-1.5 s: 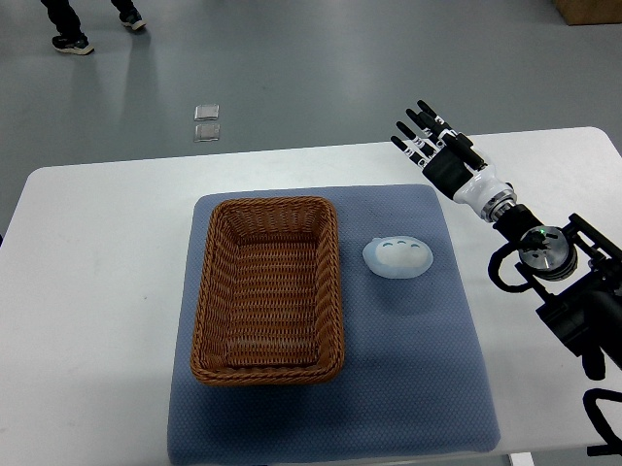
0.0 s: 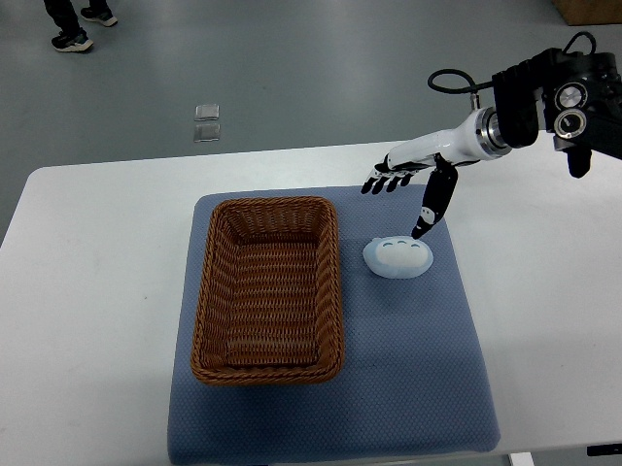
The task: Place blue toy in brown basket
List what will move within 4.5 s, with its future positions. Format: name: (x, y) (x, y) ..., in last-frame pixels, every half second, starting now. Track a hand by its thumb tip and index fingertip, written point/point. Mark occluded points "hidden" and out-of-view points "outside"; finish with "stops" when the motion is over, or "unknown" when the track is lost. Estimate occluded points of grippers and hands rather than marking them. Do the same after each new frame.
light blue plush toy: (398, 257) (398, 257) (398, 257) (399, 250) (371, 251) (323, 256) (276, 261) (262, 270) (258, 274) (258, 274)
robot hand: (415, 236)/(364, 191) (410, 268)/(368, 223) (407, 278)/(371, 231) (404, 266)/(382, 226) (375, 264)/(358, 227) (328, 269)/(310, 232) (281, 274)/(262, 237) (270, 285)/(245, 247) (277, 266)/(240, 222) (291, 160)/(263, 106)

